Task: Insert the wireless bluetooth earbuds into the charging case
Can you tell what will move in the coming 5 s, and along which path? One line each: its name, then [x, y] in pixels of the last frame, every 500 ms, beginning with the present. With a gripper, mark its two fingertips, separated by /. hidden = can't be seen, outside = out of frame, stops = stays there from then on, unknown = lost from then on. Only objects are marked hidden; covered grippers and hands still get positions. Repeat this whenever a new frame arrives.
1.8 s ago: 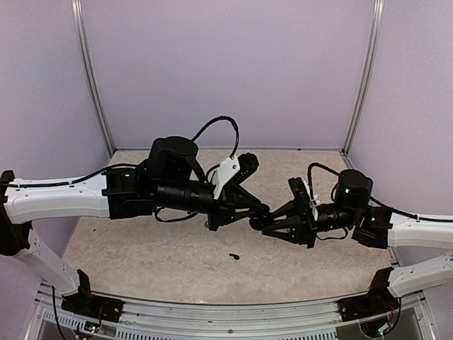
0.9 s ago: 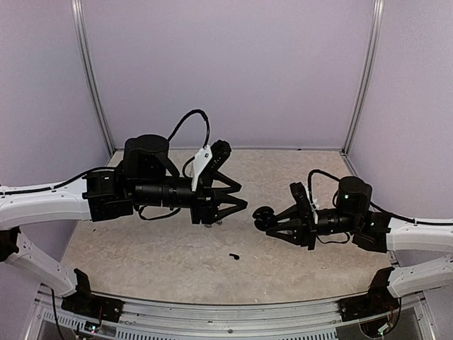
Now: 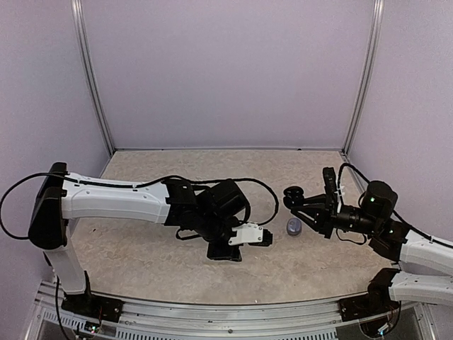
black earbud: hidden hidden hidden hidden hidden hidden hidden [187, 259] [177, 274] [173, 279] [180, 268]
robot's left gripper: [241, 246]/[240, 261] [238, 250]/[237, 261] [237, 251]/[236, 260] [238, 251]/[236, 260] [239, 252]/[238, 256] [234, 216]/[235, 220] [215, 224]/[217, 227] [180, 266]/[183, 268] [175, 274]/[180, 277] stops

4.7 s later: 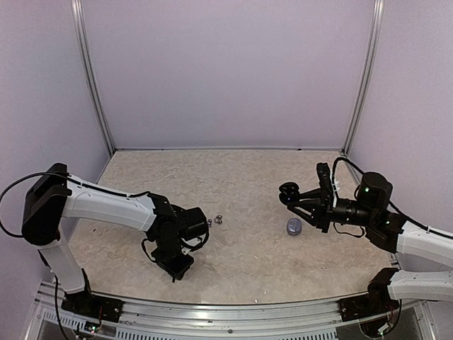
round black charging case: [290, 193] [290, 192] [291, 191] [289, 189] [276, 184] [263, 179] stops
black earbud: [173, 279] [183, 262] [193, 245] [205, 226] [228, 200] [252, 173] hidden hidden hidden hidden hidden
robot's left gripper: [175, 274]/[181, 278] [175, 273]/[180, 277] [176, 273]/[179, 276] [204, 211]/[208, 213] [219, 153]/[222, 155] [248, 162]/[252, 165] [257, 166]/[261, 169] [258, 169]/[262, 172] [259, 172]/[263, 175] [260, 174]/[264, 177] [260, 175]/[265, 179]
robot's right gripper: [289, 205]/[290, 200] [291, 204]/[292, 199] [291, 203]/[293, 198] [289, 201]/[291, 196] [269, 203]/[271, 196] [261, 192]/[264, 186] [260, 191]/[263, 185] [259, 192]/[262, 187] stops

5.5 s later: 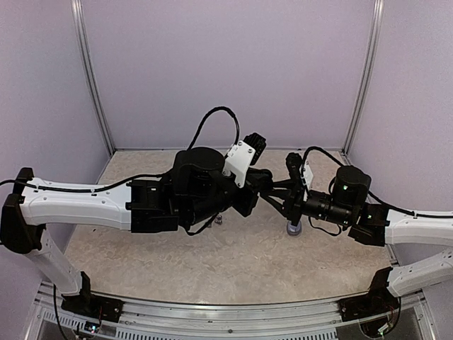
round black charging case: [263, 181] [263, 179] [264, 176] [265, 177] [265, 178] [262, 188] [258, 199] [256, 203] stops
robot's left gripper: [261, 174]/[266, 177] [261, 173]/[267, 178] [259, 168]/[269, 175] [260, 168]/[274, 178] [250, 148]/[270, 161] [234, 152]/[245, 164] [239, 174]/[246, 199] [248, 188]/[254, 216] [248, 181]/[258, 206] [251, 184]/[261, 208] [255, 184]/[265, 207]
robot's right gripper: [261, 193]/[264, 188] [261, 191]/[265, 185] [261, 189]/[265, 183] [262, 189]/[265, 183] [263, 190]/[266, 185] [262, 198]/[264, 192] [259, 215]/[259, 207] [257, 219]/[257, 211] stops

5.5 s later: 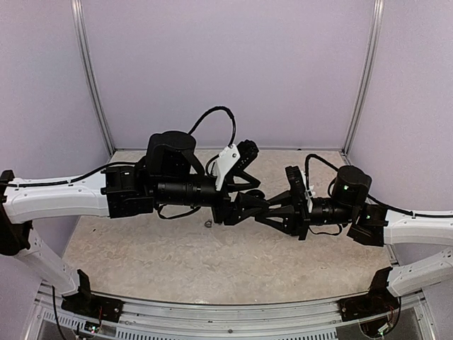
round black charging case: [256, 203] [257, 202] [258, 200] [258, 200] [258, 202] [258, 203] [258, 203] [258, 204] [257, 210] [255, 213] [254, 215]
robot's left gripper: [258, 183]/[267, 204] [262, 183]/[271, 203] [260, 185]/[269, 207] [267, 180]/[276, 204] [269, 181]/[277, 203] [276, 184]/[283, 211] [280, 194]/[283, 229] [242, 158]/[249, 203] [243, 205]/[242, 232] [250, 225]/[247, 241] [252, 224]/[248, 240]
robot's right gripper: [256, 218]/[255, 210] [257, 216]/[257, 209] [259, 215]/[259, 208] [258, 216]/[257, 209] [258, 216]/[257, 209] [259, 220]/[257, 212] [259, 217]/[258, 210] [260, 219]/[259, 211] [260, 226]/[258, 219] [257, 229]/[256, 222] [257, 231]/[255, 224]

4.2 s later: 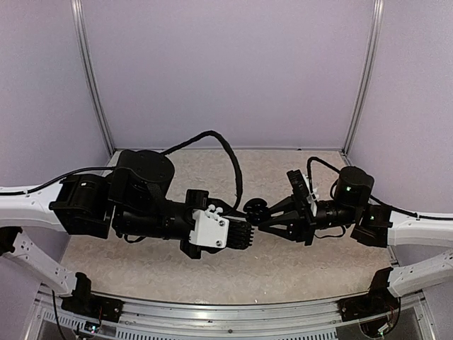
round black charging case: [256, 212] [255, 214] [253, 216] [253, 217] [252, 219] [252, 220] [252, 220] [254, 214] [255, 208] [253, 211] [250, 212]
robot's left gripper: [246, 217]/[244, 237] [250, 225]/[247, 240] [253, 221]/[249, 236] [252, 217]/[249, 230] [255, 219]/[253, 227] [257, 218]/[256, 224] [256, 217]/[256, 222] [257, 191]/[258, 214] [218, 151]/[233, 199] [233, 185]/[241, 231] [245, 200]/[248, 242]
robot's right gripper: [259, 227]/[258, 219] [257, 230]/[255, 223] [257, 231]/[255, 224] [256, 231]/[254, 224] [255, 233]/[253, 227] [255, 234]/[253, 228] [254, 235]/[253, 228] [257, 226]/[255, 219] [258, 221]/[257, 214] [255, 226]/[254, 219] [253, 226]/[251, 218]

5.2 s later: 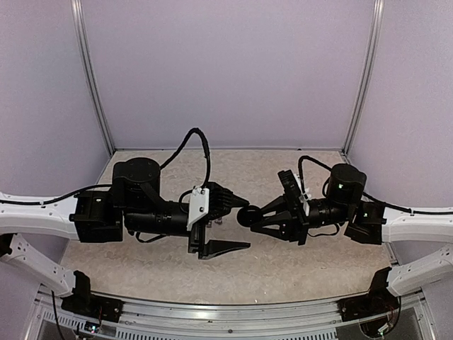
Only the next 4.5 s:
round black charging case: [249, 216] [251, 196] [269, 180] [267, 180] [265, 184] stops
oval grey charging case: hidden [294, 227] [294, 227] [294, 227] [294, 227] [294, 227] [294, 227] [293, 227] [283, 229] [278, 231]
robot's left gripper: [248, 205]/[249, 246] [227, 181]/[239, 221] [204, 162]/[227, 190] [187, 166]/[211, 191] [180, 172]/[202, 196] [176, 171]/[198, 195] [183, 172]/[206, 197] stops
robot's right gripper: [252, 226]/[250, 218] [253, 206]/[253, 201] [269, 186]/[272, 185] [267, 183]/[270, 183] [265, 186]/[269, 186] [271, 189]/[282, 189] [285, 196]/[300, 193] [288, 224]/[304, 222] [274, 231]/[288, 227] [270, 239]/[282, 230]

